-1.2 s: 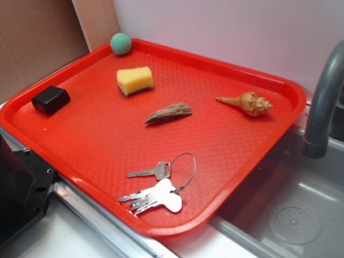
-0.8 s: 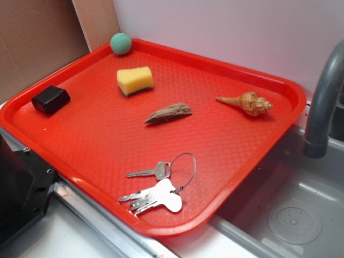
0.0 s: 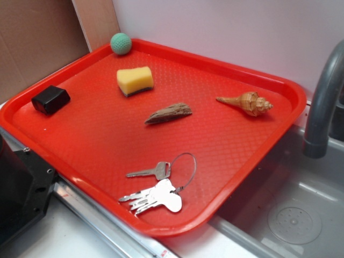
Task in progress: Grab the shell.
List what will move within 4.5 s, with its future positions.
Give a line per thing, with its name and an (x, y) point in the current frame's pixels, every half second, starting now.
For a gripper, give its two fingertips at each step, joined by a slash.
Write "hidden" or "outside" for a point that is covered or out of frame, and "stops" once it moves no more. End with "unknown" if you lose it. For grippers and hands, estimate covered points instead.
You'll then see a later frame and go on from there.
tan spiral shell: (249, 103) (249, 103) (249, 103) (249, 103) (249, 103) (249, 103) (250, 104) (251, 103) (252, 103) (235, 71)
robot's right gripper: outside outside outside/(168, 6) outside/(177, 13) (261, 36)/(223, 50) (268, 64)/(230, 78) (264, 89)/(230, 101) (269, 101)/(238, 113) (266, 102)/(243, 113) (257, 75)/(234, 89)

